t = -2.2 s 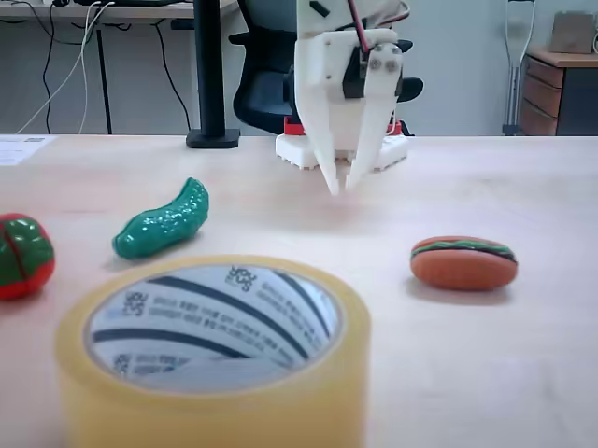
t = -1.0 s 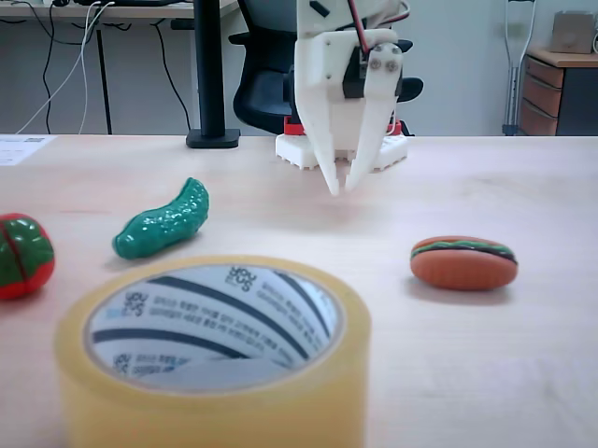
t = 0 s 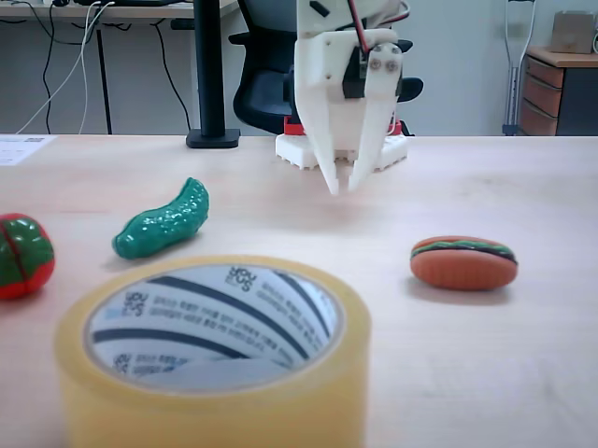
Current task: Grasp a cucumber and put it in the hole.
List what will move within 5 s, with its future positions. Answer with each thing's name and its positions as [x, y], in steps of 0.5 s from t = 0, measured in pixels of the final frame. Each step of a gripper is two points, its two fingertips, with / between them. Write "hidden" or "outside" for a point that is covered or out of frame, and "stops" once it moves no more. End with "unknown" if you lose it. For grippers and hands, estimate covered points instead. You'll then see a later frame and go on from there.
green toy cucumber: [164, 222] [164, 222] [164, 222] [164, 222] [164, 222] [164, 222] [162, 222] [155, 220] [146, 197] [131, 142] [126, 96]
white robot gripper: [335, 194]/[350, 191] [266, 144]/[305, 147] [224, 105]/[272, 111] [176, 146]/[263, 156] [140, 197]/[257, 208] [132, 225]/[243, 238] [128, 233]/[216, 250] [126, 231]/[183, 248] [119, 208]/[159, 225] [102, 152]/[147, 170] [94, 108]/[147, 126]

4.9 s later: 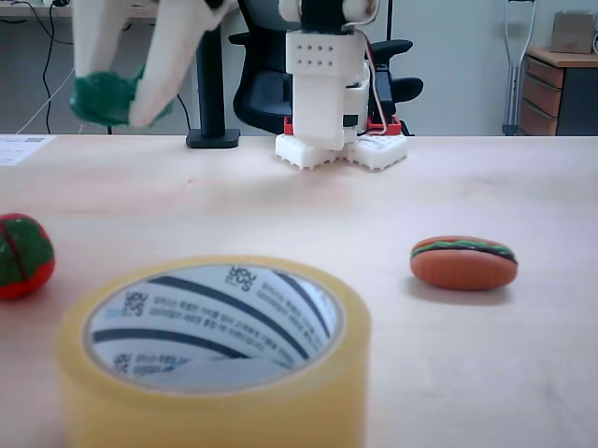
green toy cucumber: [120, 97] [153, 93] [166, 129] [179, 165] [234, 358] stops
white robot gripper: [89, 107]/[138, 125] [113, 111]/[184, 128] [120, 150]/[202, 168] [126, 189]/[221, 207] [121, 154]/[500, 78] [131, 163]/[527, 62] [151, 144]/[273, 156] [203, 48]/[277, 52] [247, 105]/[308, 111] [276, 147]/[327, 153] [283, 168]/[330, 172]

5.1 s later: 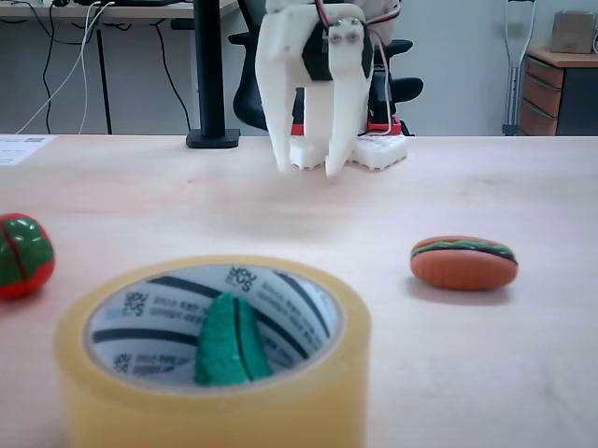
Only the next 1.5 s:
white robot gripper: [284, 172]/[331, 175] [292, 192]/[327, 195] [295, 195]/[319, 195] [295, 195]/[307, 191]

